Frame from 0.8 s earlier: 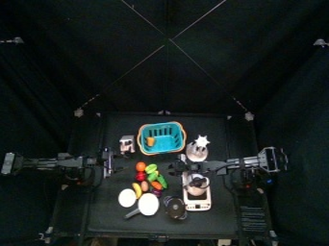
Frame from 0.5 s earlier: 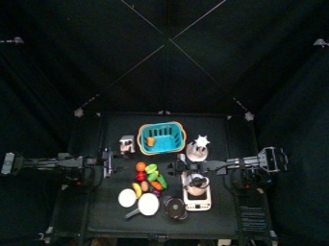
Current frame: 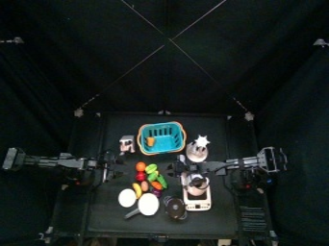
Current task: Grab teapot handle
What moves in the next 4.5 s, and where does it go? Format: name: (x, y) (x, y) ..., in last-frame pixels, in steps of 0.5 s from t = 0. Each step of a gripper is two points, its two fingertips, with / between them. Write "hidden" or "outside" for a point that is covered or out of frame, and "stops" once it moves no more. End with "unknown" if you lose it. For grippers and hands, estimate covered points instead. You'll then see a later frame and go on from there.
white teapot with black handle: (197, 184) (197, 184) (197, 184) (196, 185) (196, 186) (194, 184) (186, 178) (183, 177) stops
robot's left gripper: (128, 166)/(126, 177) (130, 174)/(128, 185) (131, 174)/(128, 185) (131, 173)/(129, 184) (131, 172)/(129, 183) (132, 170)/(130, 181) (135, 168)/(133, 180) stops
robot's right gripper: (166, 177)/(166, 169) (171, 177)/(171, 169) (191, 189)/(188, 176) (197, 189)/(195, 176) (199, 188)/(197, 178) (197, 185)/(195, 177) (190, 178)/(189, 171) stops

